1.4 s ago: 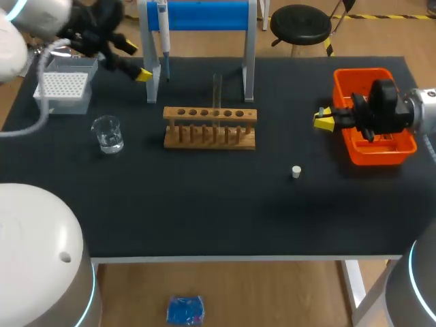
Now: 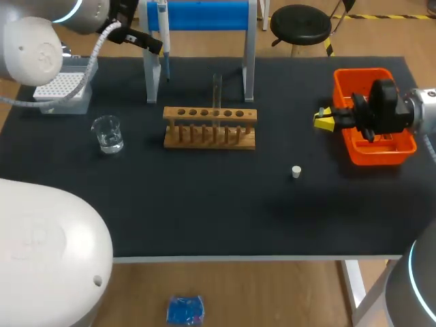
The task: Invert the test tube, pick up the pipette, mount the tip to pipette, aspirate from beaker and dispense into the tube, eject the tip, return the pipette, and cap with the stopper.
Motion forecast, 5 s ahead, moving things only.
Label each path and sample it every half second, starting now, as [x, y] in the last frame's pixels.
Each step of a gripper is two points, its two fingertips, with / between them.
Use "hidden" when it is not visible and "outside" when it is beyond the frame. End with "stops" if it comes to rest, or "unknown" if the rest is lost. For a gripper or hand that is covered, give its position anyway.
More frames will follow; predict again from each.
robot's left gripper: [131, 38]/[160, 48] [143, 41]/[174, 49] [143, 45]/[176, 50] [148, 44]/[180, 49] [149, 39]/[182, 44] [150, 32]/[183, 36] [150, 21]/[182, 24] [149, 15]/[181, 18] [149, 13]/[181, 14] [151, 13]/[182, 14] [155, 13]/[177, 14]

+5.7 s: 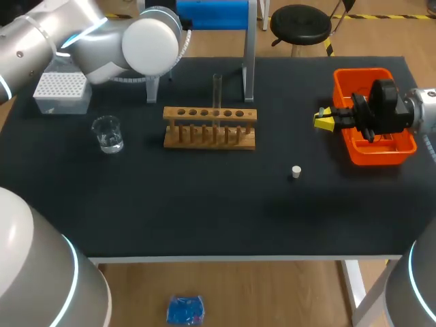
white and blue pipette: [167, 33] hidden hidden hidden hidden [146, 33] [143, 34] [158, 37] [176, 43] [178, 44] [197, 47]
robot's left gripper: [161, 15]/[170, 15] outside/[167, 0] outside outside outside [157, 9]/[163, 15] [149, 11]/[152, 17] [167, 17]/[165, 25] [188, 27]/[187, 35] [188, 27]/[186, 35] [204, 28]/[202, 36]

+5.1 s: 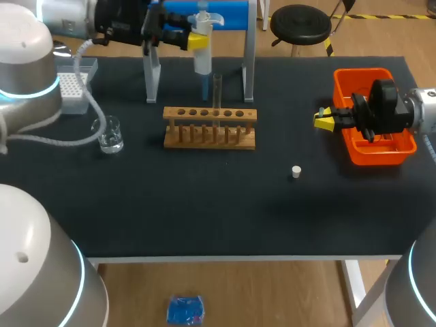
white and blue pipette: [202, 48] [207, 58] [211, 66] [212, 58] [213, 55] stops
translucent blue pipette tip: [320, 118] [320, 118] [320, 118] [320, 118] [319, 119] [296, 127] [259, 131] [230, 129] [218, 126] [215, 125] [213, 125]
robot's left gripper: [211, 30]/[209, 38] [226, 42]/[226, 50] [217, 47]/[219, 54] [222, 38]/[222, 46] stops
robot's right gripper: [312, 122]/[312, 120] [312, 122]/[312, 120] [312, 122]/[312, 120] [312, 122]/[312, 120] [312, 122]/[312, 120] [289, 127]/[288, 125] [253, 134]/[252, 132] [223, 131]/[222, 129] [211, 126]/[210, 124] [207, 125]/[206, 123] [205, 124]/[205, 122]

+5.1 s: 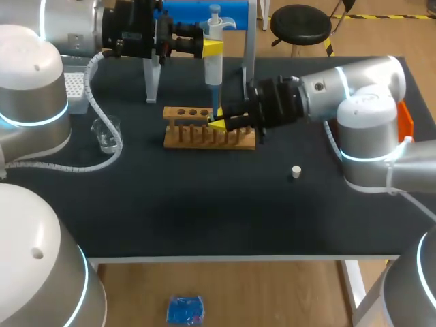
robot's right gripper: [206, 125]/[205, 123] [208, 126]/[207, 124] [209, 126]/[208, 124] [208, 126]/[207, 124] [209, 127]/[208, 125] [209, 124]/[209, 122] [207, 123]/[207, 121] [207, 121]/[207, 119] [208, 118]/[208, 116] [211, 118]/[209, 102] [236, 136]/[233, 106]

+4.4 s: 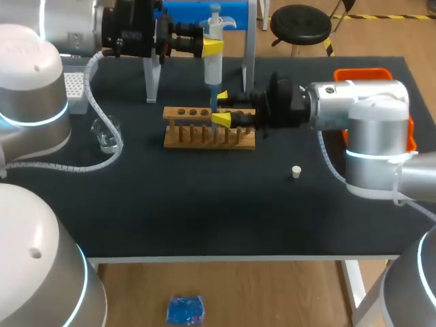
white and blue pipette: [214, 54] [214, 54] [209, 53] [183, 49] [157, 46] [116, 52] [95, 60] [93, 63] [90, 63] stops
translucent blue pipette tip: [214, 125] [214, 125] [209, 124] [184, 117] [159, 110] [124, 111] [109, 116] [109, 118] [106, 119] stops
robot's left gripper: [222, 35]/[223, 43] [222, 36]/[223, 43] [222, 36]/[223, 43] [222, 36]/[223, 43] [184, 29]/[185, 37] [119, 34]/[119, 43] [96, 42]/[96, 51] [99, 46]/[99, 54] [94, 45]/[94, 52] stops
robot's right gripper: [209, 116]/[208, 104] [231, 134]/[228, 103] [241, 142]/[238, 111] stops

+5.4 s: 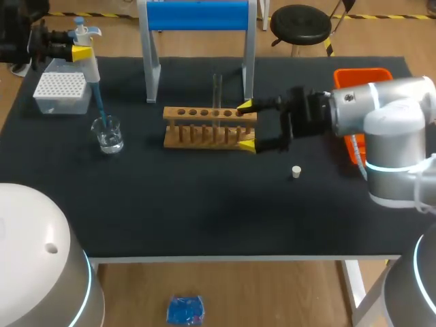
white and blue pipette: [88, 60] [88, 60] [88, 60] [88, 60] [88, 60] [88, 60] [88, 60] [89, 62] [90, 66] [92, 70] [93, 74]
robot's left gripper: [92, 42]/[92, 49] [92, 42]/[92, 49] [92, 42]/[92, 49] [92, 42]/[92, 49] [92, 42]/[92, 49] [92, 42]/[92, 49] [92, 42]/[92, 49] [92, 43]/[92, 50] [95, 49]/[94, 56] [97, 54]/[97, 61] [100, 60]/[100, 67]
robot's right gripper: [237, 144]/[235, 113] [198, 157]/[202, 126] [164, 165]/[172, 136] [144, 170]/[155, 142] [136, 168]/[148, 141] [133, 168]/[146, 140] stops

